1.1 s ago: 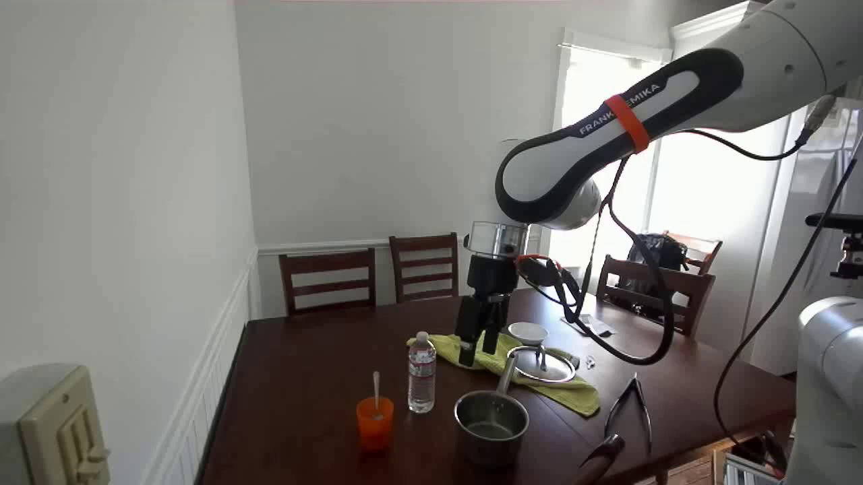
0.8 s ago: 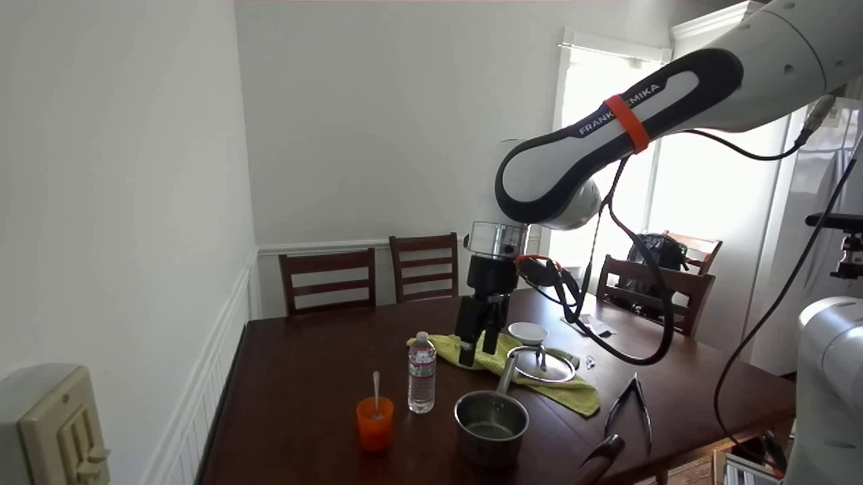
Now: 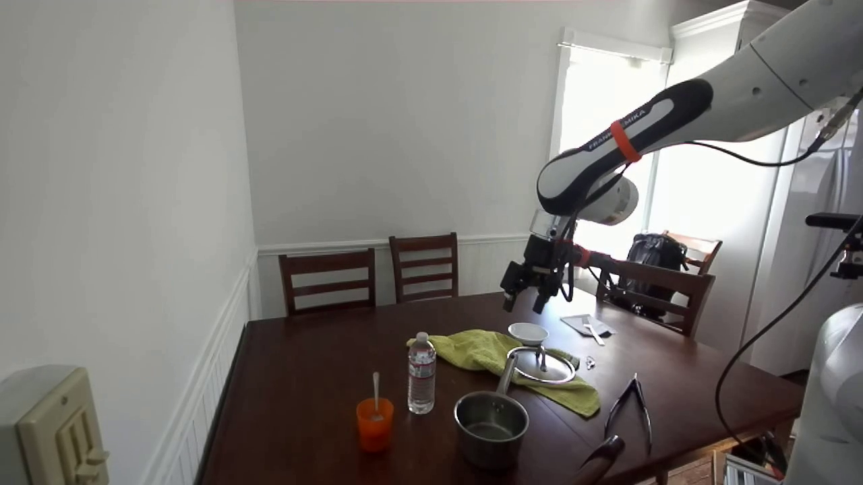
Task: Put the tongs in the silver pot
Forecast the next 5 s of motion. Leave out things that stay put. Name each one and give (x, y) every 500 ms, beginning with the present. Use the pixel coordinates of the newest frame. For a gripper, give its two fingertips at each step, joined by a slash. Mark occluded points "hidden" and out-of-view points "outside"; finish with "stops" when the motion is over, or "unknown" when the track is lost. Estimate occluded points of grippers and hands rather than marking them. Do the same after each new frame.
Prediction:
black and silver tongs: (630, 411) (630, 411) (630, 411) (630, 411) (630, 411) (630, 411) (630, 411) (629, 409) (628, 408) (624, 383) (619, 354)
gripper: (536, 311)/(508, 310) (609, 347)/(575, 339) (635, 366)/(598, 354) (661, 358)/(622, 348) (665, 368)/(626, 360) (659, 374)/(620, 367) (653, 390)/(615, 381) (647, 403)/(613, 395) (635, 399)/(619, 395) (653, 392)/(645, 391) (635, 339)/(627, 337)

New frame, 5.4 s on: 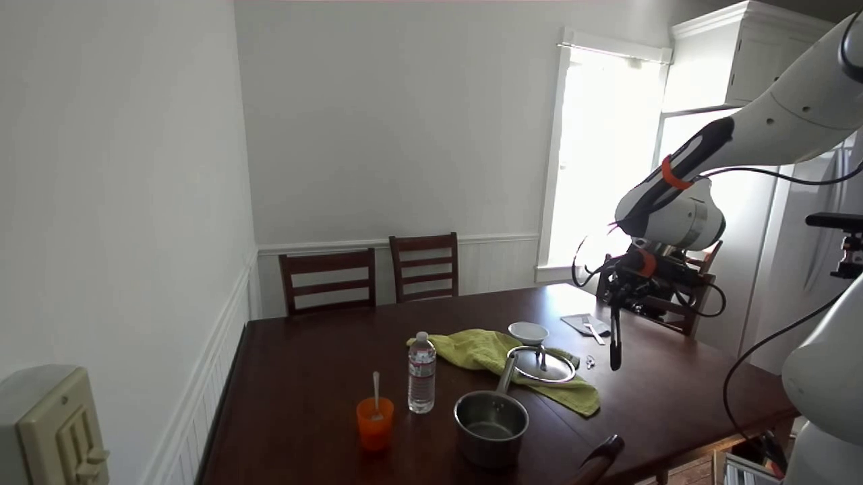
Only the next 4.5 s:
black and silver tongs: (615, 331) (589, 339) (531, 352) (525, 355) (491, 366) (498, 383) (488, 397) (486, 400) stops
gripper: (617, 306)/(609, 304) (585, 308)/(578, 306) (527, 320)/(520, 320) (520, 323)/(513, 323) (493, 331)/(486, 330) (495, 344)/(487, 345) (483, 353)/(475, 353) (477, 358)/(469, 359) (467, 369)/(460, 371) (472, 368)/(456, 373)

